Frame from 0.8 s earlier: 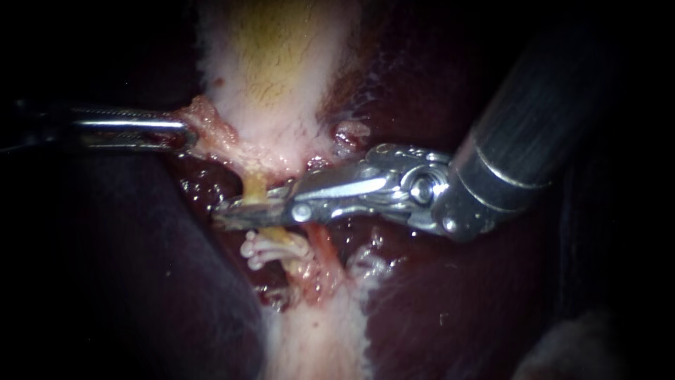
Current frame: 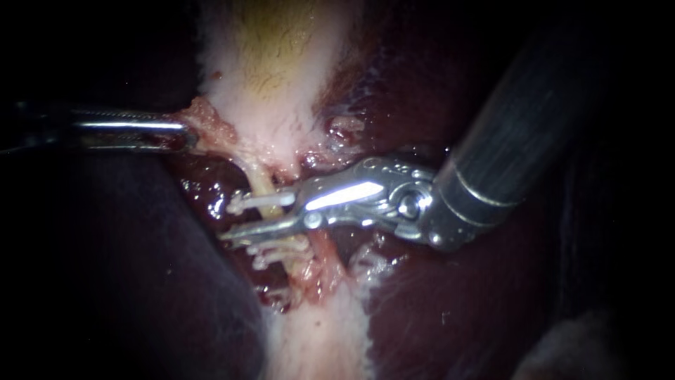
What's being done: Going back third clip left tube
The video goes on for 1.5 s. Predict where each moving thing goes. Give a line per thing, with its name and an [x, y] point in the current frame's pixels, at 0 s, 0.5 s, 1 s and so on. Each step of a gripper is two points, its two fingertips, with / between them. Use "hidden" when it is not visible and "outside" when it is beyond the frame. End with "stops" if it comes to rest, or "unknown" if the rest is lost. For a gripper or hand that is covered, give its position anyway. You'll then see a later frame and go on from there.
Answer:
right gripper: [234, 199]/[220, 239] [251, 177]/[247, 218] [326, 183]/[325, 237] [386, 188]/[387, 251]

